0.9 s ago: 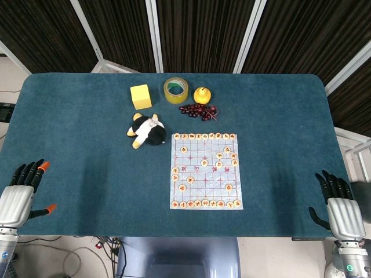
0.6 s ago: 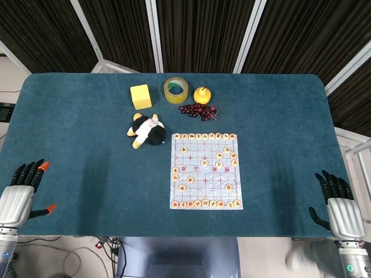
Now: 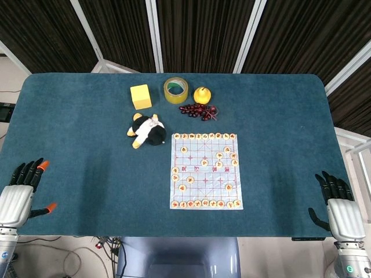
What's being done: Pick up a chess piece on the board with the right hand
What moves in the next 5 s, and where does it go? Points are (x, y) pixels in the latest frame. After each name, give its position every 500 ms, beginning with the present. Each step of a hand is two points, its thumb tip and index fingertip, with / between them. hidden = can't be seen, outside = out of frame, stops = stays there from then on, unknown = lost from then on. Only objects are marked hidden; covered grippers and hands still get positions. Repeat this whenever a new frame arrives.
right hand: (310, 209)/(316, 175) (297, 191)/(303, 156) (260, 169)/(259, 141) (221, 172)/(218, 151) (210, 171)/(208, 156) (208, 170)/(206, 156) (208, 169)/(207, 158) (205, 167)/(205, 158) (206, 167)/(205, 159) (205, 168)/(205, 160) (205, 164)/(205, 156)

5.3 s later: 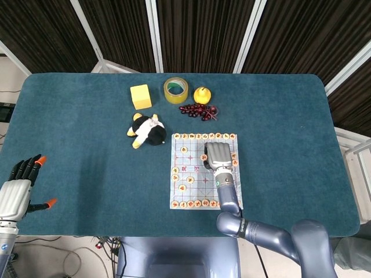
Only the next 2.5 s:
right hand: (205, 162)/(206, 153) (206, 162)/(206, 154) (206, 161)/(207, 153) (206, 161)/(206, 152) (204, 161)/(203, 147) (197, 161)/(195, 134)

